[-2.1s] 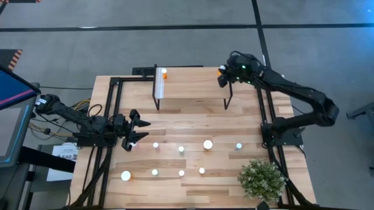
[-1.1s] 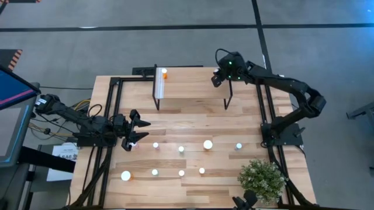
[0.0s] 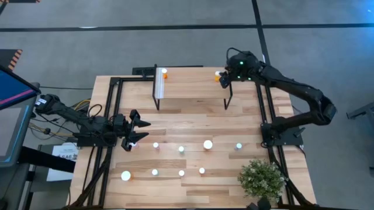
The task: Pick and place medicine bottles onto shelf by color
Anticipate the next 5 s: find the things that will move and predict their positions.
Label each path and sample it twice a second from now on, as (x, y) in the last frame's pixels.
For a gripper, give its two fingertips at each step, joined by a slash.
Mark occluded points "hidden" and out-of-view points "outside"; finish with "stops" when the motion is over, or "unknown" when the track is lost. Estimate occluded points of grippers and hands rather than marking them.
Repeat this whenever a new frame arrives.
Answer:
robot's left gripper: (151, 125)/(149, 133) (151, 125)/(149, 134) (151, 126)/(149, 134) (154, 132)/(153, 141) (153, 124)/(155, 129) (151, 127)/(154, 134) (153, 122)/(156, 128) (153, 119)/(154, 126) (153, 119)/(155, 127) (154, 119)/(155, 127) (155, 123)/(155, 130)
robot's right gripper: (220, 73)/(226, 68) (219, 101)/(221, 93) (214, 136)/(214, 126) (212, 141)/(211, 132) (211, 141)/(210, 130) (210, 140)/(210, 130) (214, 141)/(213, 132) (209, 149)/(207, 140) stops

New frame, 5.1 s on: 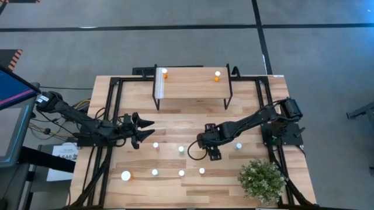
large orange medicine bottle: hidden hidden hidden hidden (209, 111) (211, 105) (215, 91) (217, 87) stops
robot's right gripper: (209, 151)/(208, 139) (208, 149)/(207, 140) (208, 148)/(207, 140) (206, 147)/(205, 139) (207, 124)/(207, 116) (210, 110)/(211, 101) (214, 95)/(216, 88) (216, 91)/(219, 84) (216, 92)/(219, 85) (216, 90)/(219, 84) (215, 87)/(220, 79)

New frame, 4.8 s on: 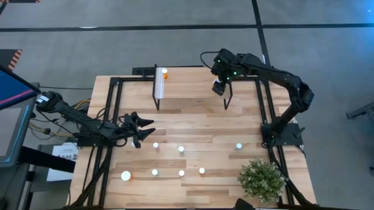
robot's left gripper: (154, 122)/(156, 129) (155, 125)/(156, 133) (156, 131)/(157, 138) (155, 140)/(156, 147) (155, 145)/(156, 154) (155, 137)/(158, 148) (158, 139)/(160, 149) (157, 139)/(159, 150) (158, 139)/(160, 150) (155, 138)/(157, 149) (154, 137)/(156, 147)
robot's right gripper: (215, 88)/(219, 81) (220, 86)/(225, 78) (224, 104)/(225, 93) (219, 127)/(218, 115) (215, 129)/(214, 117) (215, 131)/(213, 119) (211, 141)/(209, 129) stops

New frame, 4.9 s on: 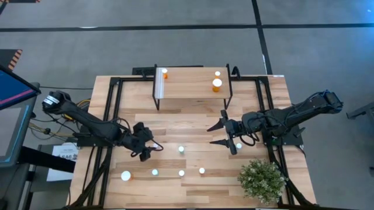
pink medicine bottle: (157, 146) (157, 146) (156, 145) (156, 145) (156, 146) (160, 136) (163, 106) (164, 87) (165, 83) stops
robot's left gripper: (154, 138)/(156, 148) (155, 139)/(158, 149) (155, 141)/(157, 148) (155, 140)/(157, 146) (157, 143)/(157, 146) (161, 138)/(162, 141) (164, 102)/(165, 106) (163, 83)/(164, 86) (163, 80)/(165, 83) (163, 79)/(166, 83) (161, 75)/(165, 81)

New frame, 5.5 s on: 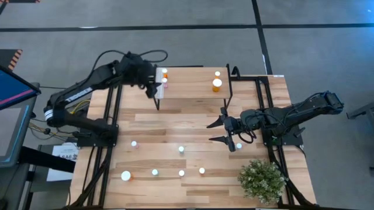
robot's left gripper: (156, 75)/(161, 84) (161, 102)/(163, 112) (162, 124)/(163, 135) (162, 131)/(162, 142) stops
robot's right gripper: (209, 139)/(207, 128) (209, 139)/(207, 128) (210, 144)/(207, 132) (200, 151)/(198, 139) (195, 153)/(193, 141) (196, 155)/(194, 144) (192, 158)/(189, 147) (186, 160)/(184, 149) (181, 157)/(180, 147) stops

